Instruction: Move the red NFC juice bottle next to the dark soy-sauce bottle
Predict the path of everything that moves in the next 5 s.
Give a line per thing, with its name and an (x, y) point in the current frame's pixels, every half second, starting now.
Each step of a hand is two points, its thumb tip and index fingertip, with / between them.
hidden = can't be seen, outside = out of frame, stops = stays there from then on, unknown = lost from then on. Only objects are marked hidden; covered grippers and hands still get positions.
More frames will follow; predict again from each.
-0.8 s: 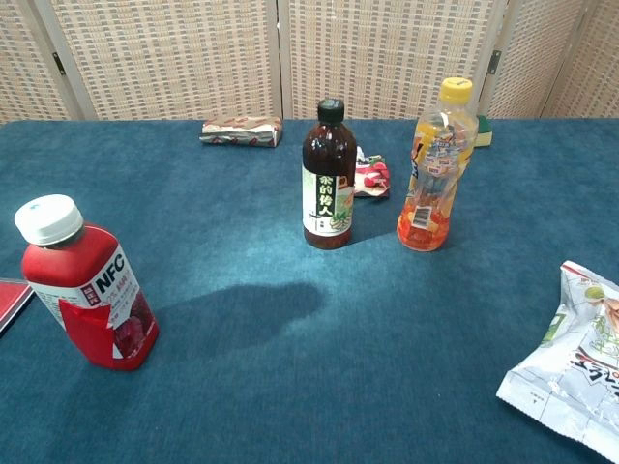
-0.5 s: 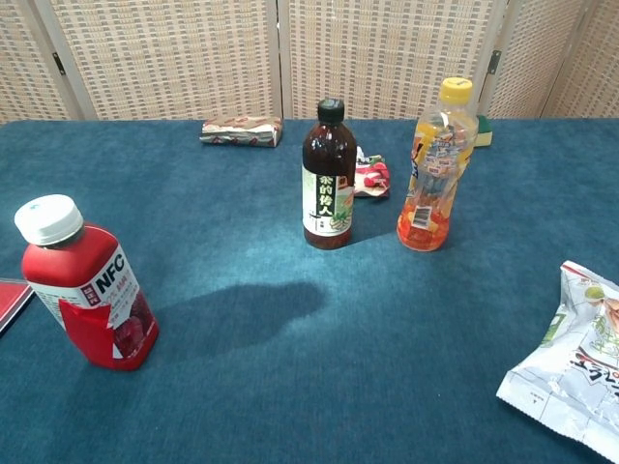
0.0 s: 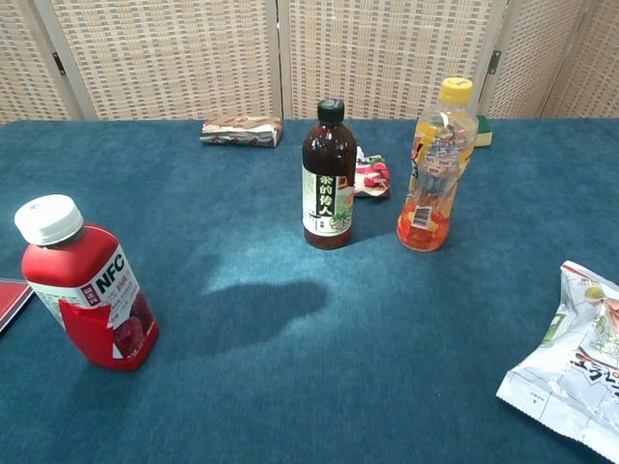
red NFC juice bottle: (90, 288) (90, 288) (90, 288) (94, 288) (93, 289) (94, 270) (135, 221) (174, 175) (194, 168) (200, 175) (202, 182)
five-fingered robot hand: outside (0, 309)/(66, 184) (21, 318)/(82, 193) (71, 333)/(125, 217) (88, 317)/(126, 249) (101, 288)/(118, 227) (147, 239)/(157, 184) (190, 192)/(193, 144) (211, 181)/(212, 137) (218, 186)/(217, 145) (221, 193)/(221, 153)

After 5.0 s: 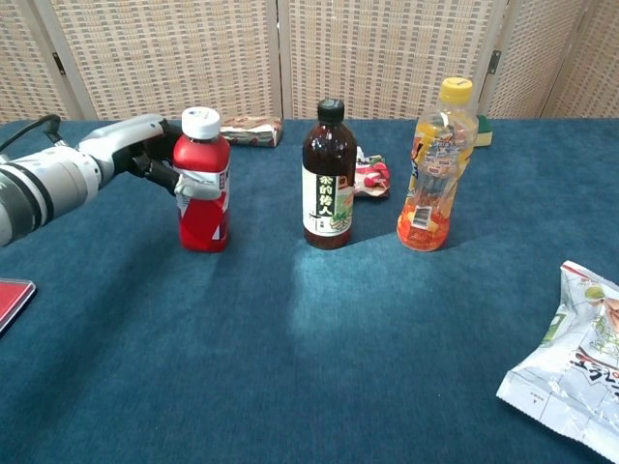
red NFC juice bottle: (202, 182) (195, 183) (192, 184) (192, 184) (192, 184) (202, 181) (213, 183) (221, 185) stops
five-fingered robot hand: (221, 193)/(221, 153) (217, 192)/(207, 140) (200, 195)/(193, 130) (192, 195)/(186, 128) (199, 196)/(194, 130) (214, 189)/(207, 126) (225, 194)/(219, 127) (231, 198)/(226, 127) (205, 200)/(204, 121) (99, 198)/(105, 100) (13, 197)/(21, 74)

